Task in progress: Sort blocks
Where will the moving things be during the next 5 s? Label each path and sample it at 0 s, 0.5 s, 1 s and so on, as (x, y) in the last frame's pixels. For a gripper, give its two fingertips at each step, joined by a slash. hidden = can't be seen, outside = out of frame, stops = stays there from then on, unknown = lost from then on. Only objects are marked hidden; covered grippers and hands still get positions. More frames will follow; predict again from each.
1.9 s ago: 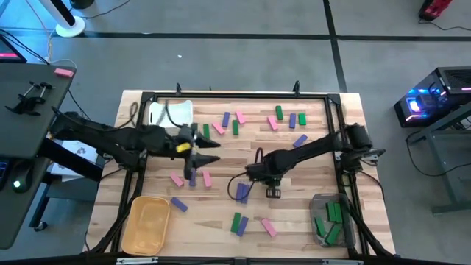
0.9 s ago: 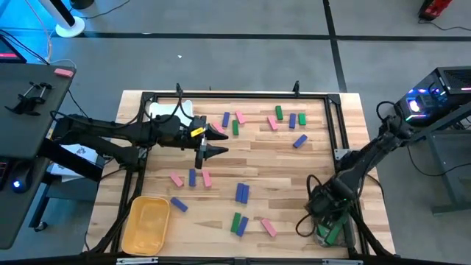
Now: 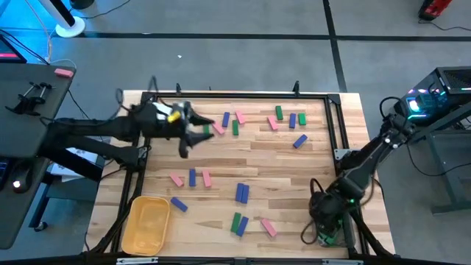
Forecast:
green block: (302, 119) (302, 119) (302, 119) hidden hidden hidden hidden (319, 184) (329, 202) (334, 211) (335, 211)
robot's left gripper: (215, 122)/(214, 133) (210, 118)/(210, 128) (217, 102)/(220, 111) (215, 92)/(219, 99) (215, 91)/(219, 98) (210, 87)/(214, 95) (199, 74)/(204, 82) (204, 75)/(208, 83) stops
robot's right gripper: (331, 230)/(337, 221) (273, 158)/(283, 158) (300, 116)/(309, 116) (302, 122)/(310, 122) (299, 122)/(307, 121) (304, 124)/(305, 124) (306, 128)/(306, 128) (328, 188)/(328, 188) (338, 208)/(340, 207) (339, 221)/(346, 214) (268, 153)/(275, 151)

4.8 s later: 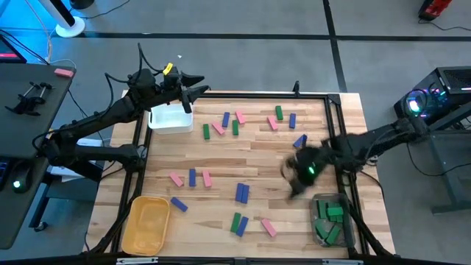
green block: (279, 113) (279, 113) (279, 113) (279, 113) hidden hidden hidden hidden (334, 208) stops
robot's left gripper: (205, 77)/(208, 86) (205, 78)/(208, 85) (205, 78)/(208, 84) (205, 78)/(208, 84) (200, 75)/(204, 82) (200, 75)/(204, 82) (201, 76)/(204, 84) (201, 76)/(204, 84) (201, 79)/(205, 86) (207, 90)/(211, 95) (203, 120)/(210, 123)
robot's right gripper: (287, 198)/(292, 195) (271, 120)/(279, 120) (277, 110)/(285, 107) (280, 119)/(285, 118) (291, 106)/(291, 106) (309, 160)/(309, 160) (337, 213)/(337, 213) (339, 225)/(345, 221) (300, 210)/(305, 206) (258, 154)/(262, 150) (251, 140)/(254, 138)

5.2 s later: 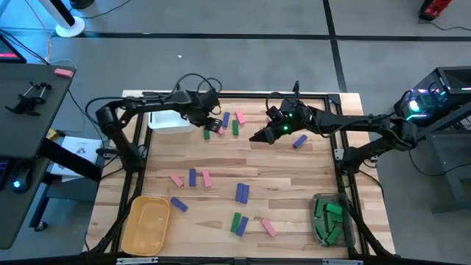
robot's left gripper: (204, 125)/(210, 128) (204, 129)/(210, 131) (205, 129)/(207, 130) (205, 129)/(205, 129) (206, 130)/(206, 130) (211, 145)/(211, 145) (212, 149)/(212, 149) (208, 152)/(208, 152) (208, 145)/(211, 152) (209, 146)/(213, 155) (210, 149)/(211, 152)

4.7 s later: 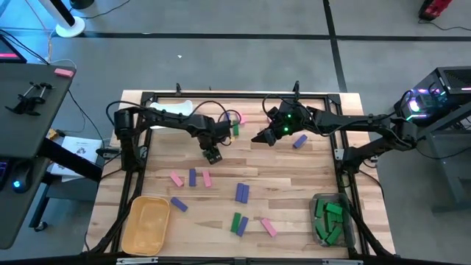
green block: hidden hidden hidden hidden hidden hidden (274, 145) (296, 182) (307, 200) (319, 218) (319, 218)
robot's left gripper: (208, 147)/(213, 156) (221, 142)/(221, 144) (241, 127)/(241, 129) (248, 129)/(248, 132) (249, 131)/(249, 134) (248, 128)/(248, 135) (232, 113)/(234, 124) (244, 114)/(246, 123) (244, 115)/(246, 124) (242, 113)/(244, 122) (224, 101)/(226, 109)
robot's right gripper: (253, 139)/(257, 135) (253, 134)/(254, 132) (252, 132)/(257, 134) (252, 133)/(257, 134) (251, 133)/(254, 134) (252, 132)/(253, 132) (279, 139)/(279, 139) (325, 201)/(325, 201) (337, 213)/(338, 213) (339, 222)/(345, 219) (271, 183)/(275, 183)

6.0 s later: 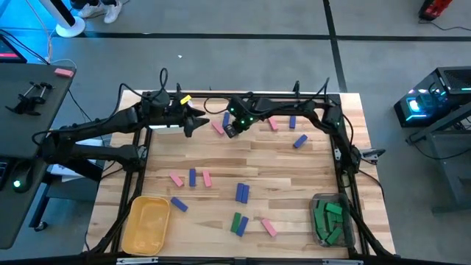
green block: hidden hidden hidden (274, 167) hidden (274, 170) (277, 173) (286, 172) hidden (332, 227) (333, 230)
robot's left gripper: (205, 113)/(209, 120) (205, 112)/(209, 119) (205, 112)/(209, 119) (206, 111)/(209, 118) (206, 111)/(209, 119) (206, 112)/(209, 119) (206, 112)/(209, 119) (209, 104)/(211, 111) (208, 100)/(210, 108) (208, 102)/(209, 110) (213, 119)/(214, 126)
robot's right gripper: (235, 130)/(235, 130) (242, 133)/(242, 133) (272, 162)/(272, 162) (285, 169)/(285, 169) (275, 173)/(279, 170) (269, 172)/(277, 167) (272, 171)/(274, 170) (284, 155)/(285, 155) (319, 206)/(319, 206) (339, 221)/(341, 219) (335, 228)/(341, 218)

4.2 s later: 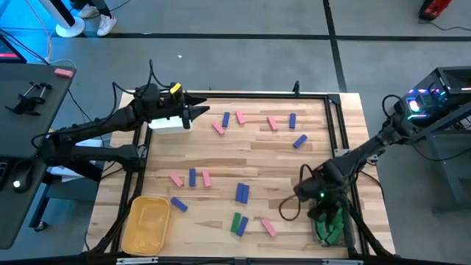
robot's left gripper: (207, 99)/(210, 107) (208, 107)/(210, 115) (222, 143)/(223, 151) (238, 214)/(238, 217) (242, 206)/(242, 206) (242, 213)/(242, 213) (239, 221)/(239, 221) (238, 225)/(238, 225) (217, 214)/(217, 214) (216, 204)/(216, 204) (205, 194)/(211, 201)
robot's right gripper: (333, 219)/(333, 219) (340, 225)/(346, 220) (318, 224)/(322, 215) (275, 206)/(279, 198) (263, 178)/(265, 175) (264, 169)/(264, 169) (263, 165)/(263, 165) stops

